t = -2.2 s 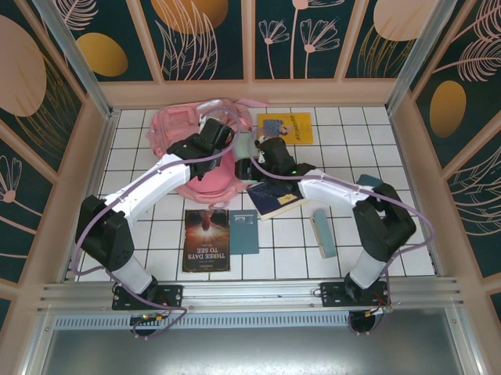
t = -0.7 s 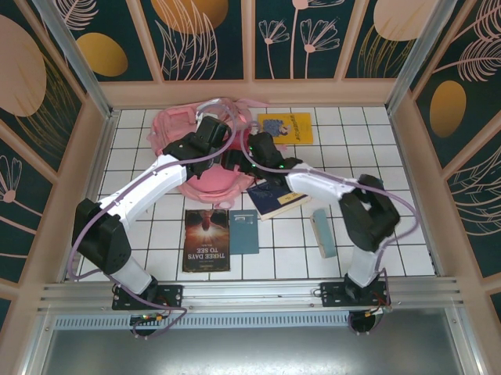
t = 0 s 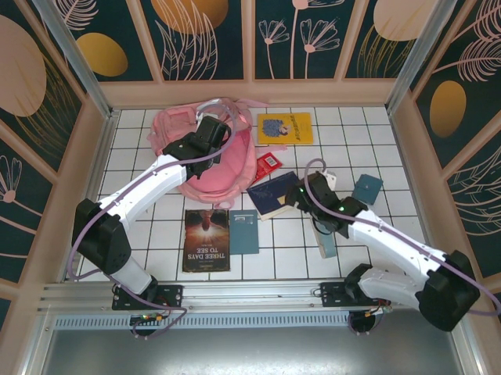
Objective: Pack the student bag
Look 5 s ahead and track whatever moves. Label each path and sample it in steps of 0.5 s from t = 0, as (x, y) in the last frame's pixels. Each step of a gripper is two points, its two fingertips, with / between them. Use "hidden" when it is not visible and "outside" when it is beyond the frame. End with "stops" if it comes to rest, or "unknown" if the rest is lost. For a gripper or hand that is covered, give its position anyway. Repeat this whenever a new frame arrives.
light blue pencil case: (323, 234) (323, 234) (325, 234) (311, 223) (273, 195) (241, 167) (226, 146) hidden hidden hidden hidden
robot's right gripper: (294, 193)/(321, 202) (309, 223)/(334, 236) (315, 232)/(327, 238) (313, 229)/(321, 233) (272, 197)/(280, 200) (232, 165)/(238, 167) (224, 141)/(231, 143) (221, 124)/(228, 127) (211, 123)/(230, 129) (212, 130)/(235, 135) (211, 133)/(236, 135)

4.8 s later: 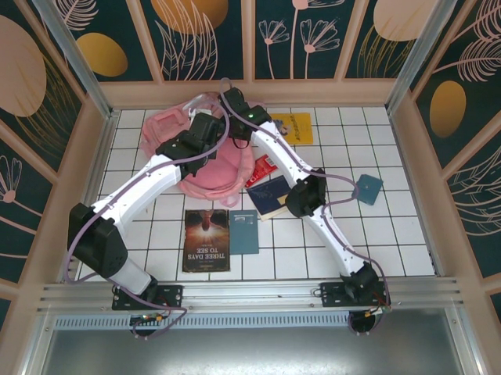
robot's left gripper: (198, 139)/(199, 139) (195, 138)/(196, 139) (196, 139)/(197, 139) (199, 142)/(200, 142) (207, 151)/(211, 152) (218, 150)/(233, 152) (246, 164)/(256, 166) (252, 193)/(259, 194) (275, 209)/(282, 211) (271, 199)/(279, 200) (262, 197)/(272, 197)
robot's right gripper: (210, 128)/(235, 132) (216, 141)/(241, 143) (230, 145)/(258, 147) (248, 169)/(274, 170) (268, 194)/(289, 197) (283, 204)/(301, 215) (285, 206)/(299, 216) (291, 202)/(300, 210) (301, 188)/(306, 193) (303, 192)/(312, 198) (303, 199)/(306, 201)

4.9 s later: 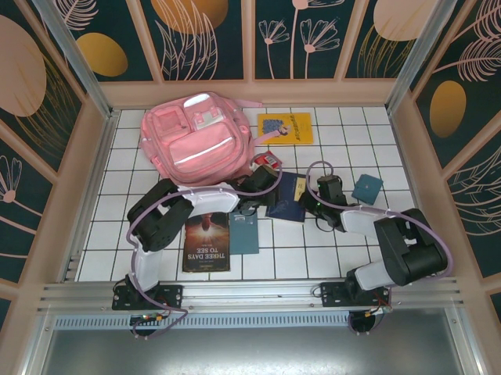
navy book with yellow label: (287, 196) (285, 194) (286, 191) (288, 183) (288, 176) (289, 172) (290, 173) (292, 177) (291, 181) (279, 187) (256, 183)
robot's left gripper: (263, 193)/(273, 194) (265, 197)/(276, 196) (282, 199)/(284, 199) (283, 194)/(285, 194) (282, 187)/(284, 187) (282, 183)/(283, 183) (279, 184)/(283, 183) (254, 165)/(268, 165) (226, 169)/(240, 174) (226, 169)/(226, 169) (220, 150)/(221, 150)
robot's right gripper: (302, 199)/(308, 202) (302, 198)/(303, 199) (299, 197)/(304, 200) (294, 190)/(302, 196) (293, 184)/(300, 190) (292, 181)/(296, 186) (295, 183)/(296, 184) (298, 186)/(298, 187) (297, 191)/(298, 192) (289, 196)/(289, 197) (261, 193)/(262, 193)

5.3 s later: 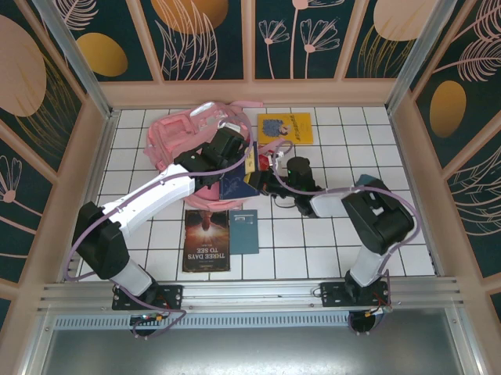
robot's left gripper: (222, 151)/(223, 151) (226, 155)/(227, 155) (226, 153)/(227, 154) (227, 154)/(228, 154) (227, 154)/(228, 155) (228, 154)/(228, 155) (228, 154)/(229, 154) (227, 153)/(228, 154) (226, 153)/(229, 154) (223, 152)/(239, 157) (254, 123)/(270, 127)
robot's right gripper: (245, 179)/(246, 180) (223, 163)/(224, 164) (208, 151)/(216, 159) (227, 167)/(238, 174) (238, 174)/(246, 178) (218, 169)/(226, 174) (214, 162)/(214, 162) (212, 163)/(216, 165) (236, 173)/(244, 177) (283, 167)/(294, 173) (307, 162)/(317, 169)

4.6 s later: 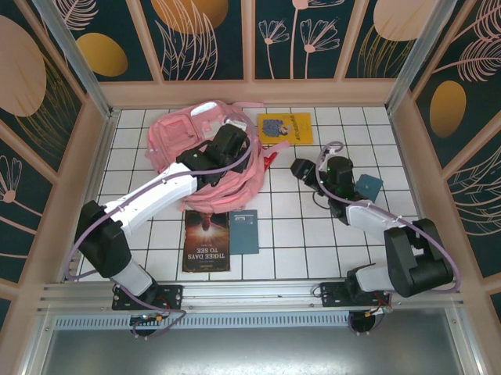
pink backpack: (206, 156) (206, 156) (206, 156) (205, 156) (205, 157) (204, 157) (201, 158) (199, 159) (198, 159) (197, 160) (195, 165)
yellow picture book: (285, 128) (285, 128) (285, 128) (285, 128) (285, 128) (285, 128) (285, 128) (285, 128) (285, 128) (286, 134) (288, 152)
red packet with barcode: (258, 166) (258, 166) (258, 166) (259, 165) (260, 164) (261, 164) (261, 165) (261, 166) (261, 166) (260, 168) (255, 178)
brown book Three Days to See: (207, 241) (207, 241) (207, 241) (207, 241) (207, 241) (207, 241) (205, 242) (204, 244) (204, 245) (203, 245) (199, 250)
robot's left gripper: (226, 148)/(242, 153) (261, 121)/(278, 124) (258, 120)/(275, 118) (255, 132)/(270, 128) (261, 133)/(274, 130) (259, 136)/(272, 134) (252, 136)/(265, 133) (254, 137)/(267, 134) (257, 138)/(269, 135) (257, 139)/(269, 137) (255, 153)/(267, 152)
robot's right gripper: (293, 163)/(304, 169) (310, 163)/(320, 170) (317, 165)/(331, 173) (316, 173)/(330, 182) (315, 176)/(328, 186) (314, 163)/(327, 175) (312, 142)/(324, 153) (309, 132)/(321, 144) (305, 128)/(315, 139) (301, 133)/(313, 143) (296, 159)/(309, 170)

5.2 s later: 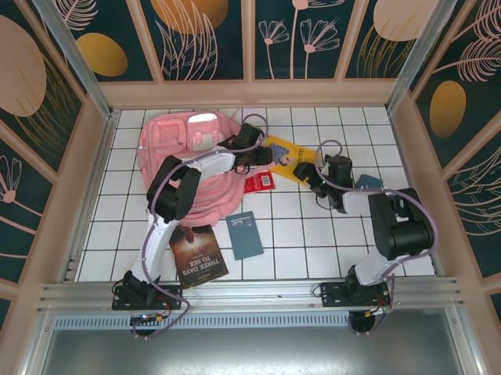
yellow picture book: (289, 161) (296, 177) stops
brown book Three Days to See: (196, 253) (196, 253) (196, 253) (196, 253) (196, 253) (196, 253) (205, 248) (214, 243) stops
robot's left gripper: (256, 158)/(268, 157) (263, 159)/(276, 158) (260, 159)/(278, 159) (228, 176)/(242, 174) (186, 217)/(199, 212) (166, 251)/(180, 242) (175, 253)/(183, 247) (195, 238)/(196, 237) (192, 237)/(193, 236) stops
robot's right gripper: (296, 169)/(308, 180) (287, 194)/(300, 204) (301, 186)/(316, 197) (299, 181)/(315, 191) (292, 180)/(309, 189) (290, 180)/(307, 188) (287, 181)/(303, 189) (257, 204)/(274, 207) (228, 229)/(241, 228) (220, 233)/(235, 233) (213, 232)/(232, 231)

